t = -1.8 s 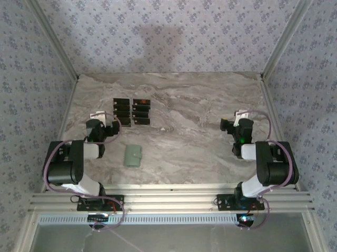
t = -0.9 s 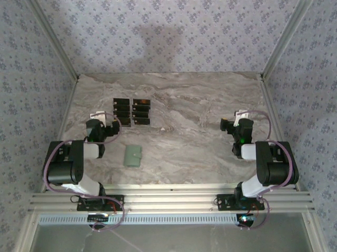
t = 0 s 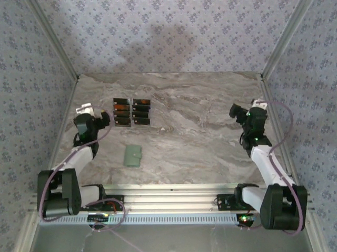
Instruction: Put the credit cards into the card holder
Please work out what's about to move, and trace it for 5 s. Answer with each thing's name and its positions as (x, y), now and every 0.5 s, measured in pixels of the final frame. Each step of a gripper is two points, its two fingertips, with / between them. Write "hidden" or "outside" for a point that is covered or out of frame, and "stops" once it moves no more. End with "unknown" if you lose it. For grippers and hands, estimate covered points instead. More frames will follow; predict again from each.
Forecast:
clear stand with black credit cards: (132, 112) (132, 112) (132, 112) (132, 112) (132, 112) (144, 115) (156, 118) (169, 122) (178, 124) (188, 124) (196, 123)
robot's left gripper: (84, 116)/(102, 112) (86, 119)/(103, 109) (97, 118)/(111, 107) (105, 106)/(117, 97) (109, 106)/(120, 97) (120, 105)/(131, 97) (135, 111)/(146, 104) (149, 115)/(161, 110) (158, 118)/(170, 113) (166, 120)/(179, 116) (177, 118)/(190, 115)
robot's right gripper: (237, 106)/(255, 113) (204, 121)/(218, 124) (163, 123)/(177, 123) (161, 122)/(174, 121) (178, 123)/(192, 125) (191, 122)/(205, 125) (200, 125)/(213, 129) (193, 132)/(206, 135) (189, 135)/(203, 137) (205, 135)/(218, 139) (214, 133)/(227, 139)

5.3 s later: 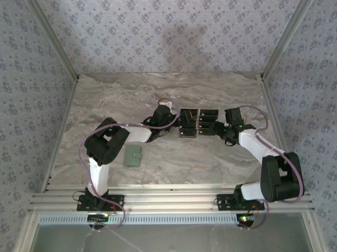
robot's left gripper: (177, 118)/(190, 115) (162, 111)/(174, 105) (112, 128)/(127, 118) (116, 158)/(127, 149) (121, 152)/(130, 146) (124, 147)/(132, 141) (125, 150)/(133, 144) (130, 149)/(132, 147) (129, 149)/(135, 145) (119, 152)/(129, 145) (119, 155)/(128, 148)
robot's right gripper: (213, 130)/(226, 136) (205, 128)/(218, 133) (160, 142)/(174, 141) (161, 144)/(174, 143) (164, 148)/(178, 147) (164, 148)/(178, 147) (164, 148)/(178, 147) (165, 148)/(179, 148) (162, 149)/(176, 148) (148, 154)/(159, 153) (140, 153)/(150, 153)

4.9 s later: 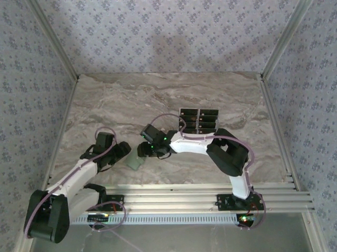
green card holder: (135, 158) (132, 159) (140, 154) (147, 151) (152, 150) (156, 150) (157, 150) (157, 150) (157, 146) (155, 140) (153, 140)
robot's left gripper: (119, 155)/(128, 148) (119, 156)/(128, 149) (120, 156)/(129, 149) (131, 145)/(141, 139) (142, 139)/(150, 136) (149, 141)/(156, 139) (150, 143)/(156, 141) (153, 144)/(154, 143) (153, 138)/(153, 138) (150, 132)/(150, 132) (149, 132)/(149, 132)
robot's right gripper: (141, 153)/(151, 153) (141, 154)/(146, 154) (145, 150)/(145, 150) (161, 139)/(161, 139) (163, 143)/(164, 143) (164, 143)/(164, 143) (163, 143)/(164, 143) (163, 143)/(164, 143) (163, 136)/(171, 135) (158, 140)/(168, 140) (153, 137)/(164, 137)

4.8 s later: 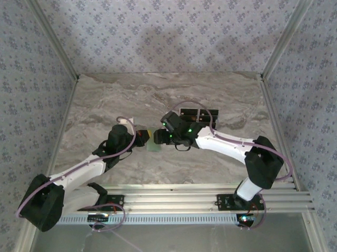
green card holder: (154, 140) (152, 140) (152, 140) (152, 140) (153, 140) (156, 145) (156, 148) (154, 148) (155, 150) stops
robot's left gripper: (149, 132)/(149, 132) (148, 133)/(148, 133) (148, 133)/(148, 133) (149, 134)/(149, 134) (149, 133)/(149, 133) (144, 140)/(152, 138) (142, 142)/(153, 139) (142, 141)/(152, 139) (136, 151)/(142, 149) (133, 151)/(144, 148) (133, 146)/(145, 144)
robot's right gripper: (157, 138)/(168, 138) (152, 137)/(162, 138) (153, 140)/(163, 141) (156, 141)/(156, 141) (169, 141)/(169, 141) (166, 141)/(167, 141) (163, 140)/(163, 140) (163, 140)/(163, 140) (175, 149)/(175, 149) (180, 149)/(181, 149) (180, 148)/(180, 148)

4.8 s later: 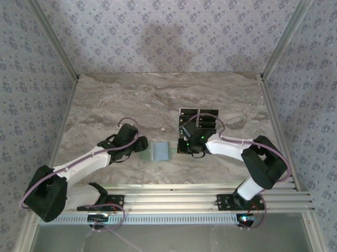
robot's left gripper: (133, 145)/(144, 142) (133, 151)/(142, 149) (134, 153)/(140, 153) (134, 153)/(141, 152) (135, 152)/(141, 152) (135, 152)/(141, 152) (130, 146)/(142, 145) (121, 144)/(133, 140) (124, 145)/(136, 141) (127, 151)/(139, 148) (129, 152)/(141, 150)
robot's right gripper: (180, 149)/(180, 149) (180, 147)/(180, 147) (171, 140)/(179, 140) (161, 147)/(169, 146) (160, 148)/(168, 148) (155, 146)/(163, 147) (152, 147)/(160, 148) (141, 147)/(148, 147) (152, 140)/(160, 141) (157, 146)/(165, 146) (153, 148)/(161, 148)

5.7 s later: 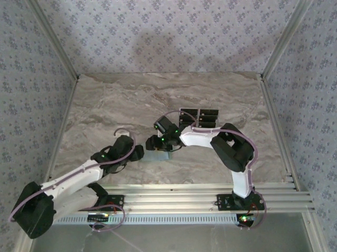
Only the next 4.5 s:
robot's left gripper: (129, 151)/(140, 149) (137, 156)/(148, 156) (141, 152)/(153, 153) (142, 153)/(153, 155) (142, 153)/(153, 155) (142, 153)/(153, 155) (138, 147)/(150, 148) (130, 149)/(143, 149) (138, 140)/(151, 137) (125, 148)/(142, 143)
robot's right gripper: (148, 148)/(157, 149) (147, 148)/(156, 149) (147, 148)/(156, 149) (149, 147)/(158, 149) (155, 146)/(164, 148) (151, 146)/(160, 148) (145, 144)/(154, 145) (138, 147)/(147, 149) (148, 133)/(157, 133) (178, 126)/(187, 122)

